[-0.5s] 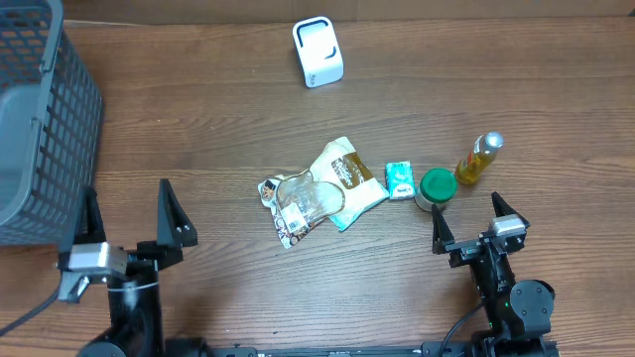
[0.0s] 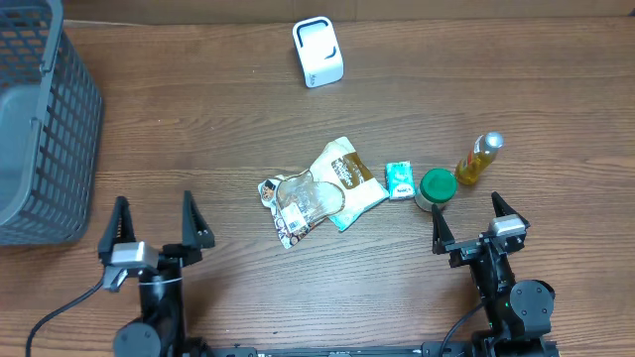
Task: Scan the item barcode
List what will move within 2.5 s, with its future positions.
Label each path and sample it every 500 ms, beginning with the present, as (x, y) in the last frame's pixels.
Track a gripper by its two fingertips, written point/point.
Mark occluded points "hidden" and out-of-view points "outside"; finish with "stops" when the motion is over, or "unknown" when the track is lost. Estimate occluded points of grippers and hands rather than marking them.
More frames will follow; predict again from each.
robot's left gripper: (123, 197)/(183, 190) (150, 210)/(202, 201) (155, 212)/(209, 208) stops

